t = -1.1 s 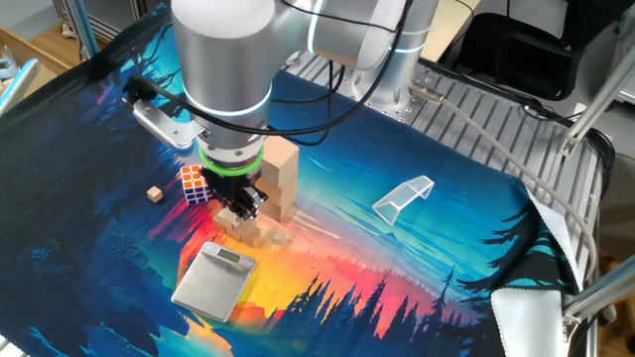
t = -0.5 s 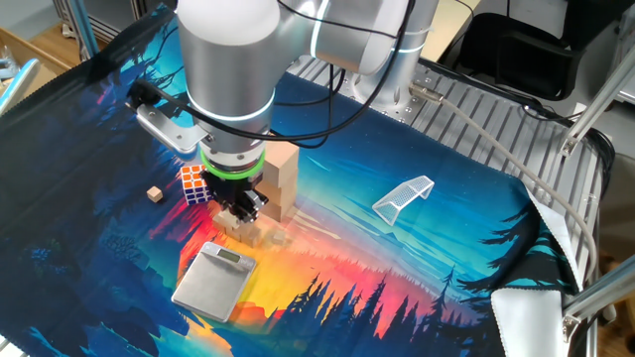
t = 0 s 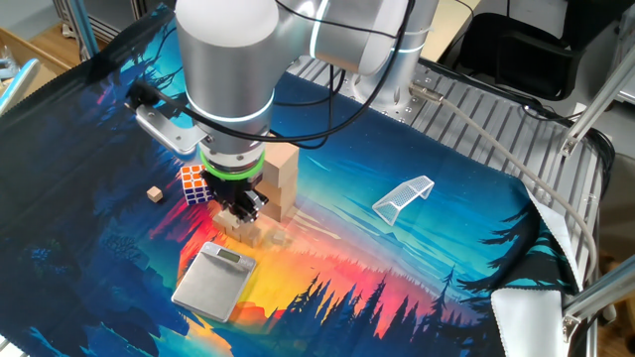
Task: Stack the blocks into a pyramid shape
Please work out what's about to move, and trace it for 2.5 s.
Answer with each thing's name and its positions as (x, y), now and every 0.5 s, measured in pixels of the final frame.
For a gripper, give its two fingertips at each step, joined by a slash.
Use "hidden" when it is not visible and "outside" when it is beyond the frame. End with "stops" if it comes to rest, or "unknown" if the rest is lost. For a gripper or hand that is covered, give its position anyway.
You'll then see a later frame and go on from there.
gripper: (242, 218)/(231, 209) (243, 217)/(232, 208) (243, 217)/(232, 208) (245, 220)/(225, 203) (219, 223)/(198, 206) (201, 207)/(186, 193)

